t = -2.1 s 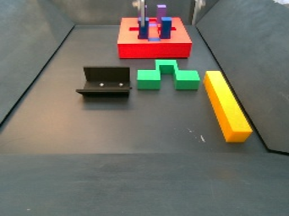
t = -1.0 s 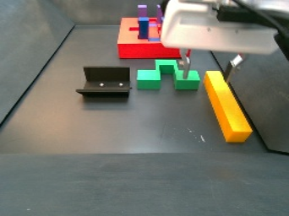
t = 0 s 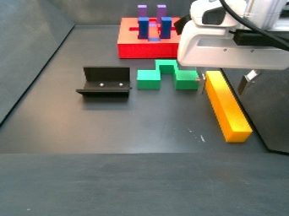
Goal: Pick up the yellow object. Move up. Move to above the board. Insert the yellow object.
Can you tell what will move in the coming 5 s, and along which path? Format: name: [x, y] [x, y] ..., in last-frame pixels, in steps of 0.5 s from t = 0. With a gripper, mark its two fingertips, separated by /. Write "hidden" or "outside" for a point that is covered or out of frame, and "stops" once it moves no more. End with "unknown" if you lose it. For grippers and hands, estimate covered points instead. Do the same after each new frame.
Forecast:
yellow bar: [227, 105] [227, 105] [227, 105] [227, 105] [227, 105] [228, 104] [229, 103] [232, 97] [236, 90] [238, 86] hidden
gripper: [200, 91]/[238, 93] [204, 96]/[241, 98] [205, 99]/[241, 100] [205, 102]/[241, 101] [206, 104]/[241, 103] [215, 102]/[231, 102] [216, 101]/[232, 100] [215, 100]/[231, 100] [221, 90]/[238, 90] [235, 54]/[255, 54] outside

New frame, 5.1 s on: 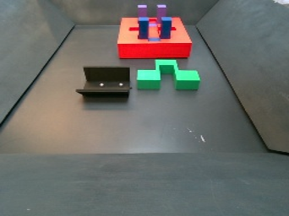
yellow bar: hidden hidden hidden hidden hidden hidden [148, 5] [151, 8] [155, 10] stops
gripper: outside outside outside outside outside outside outside [143, 5]/[155, 5] [148, 7]/[159, 7] stops

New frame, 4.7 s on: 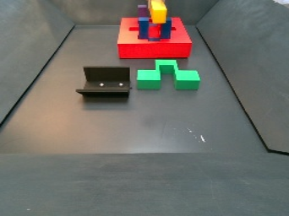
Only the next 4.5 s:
yellow bar: [158, 10] [155, 10] [155, 11] [155, 12] [155, 14] [155, 19] [154, 24] [154, 25] stops
gripper: [149, 7]/[160, 7] [147, 8]/[158, 8] [147, 9]/[158, 9] [145, 9]/[157, 9] [147, 13]/[158, 13] [147, 19]/[158, 19] [147, 23]/[157, 23] [147, 25]/[157, 25] stops

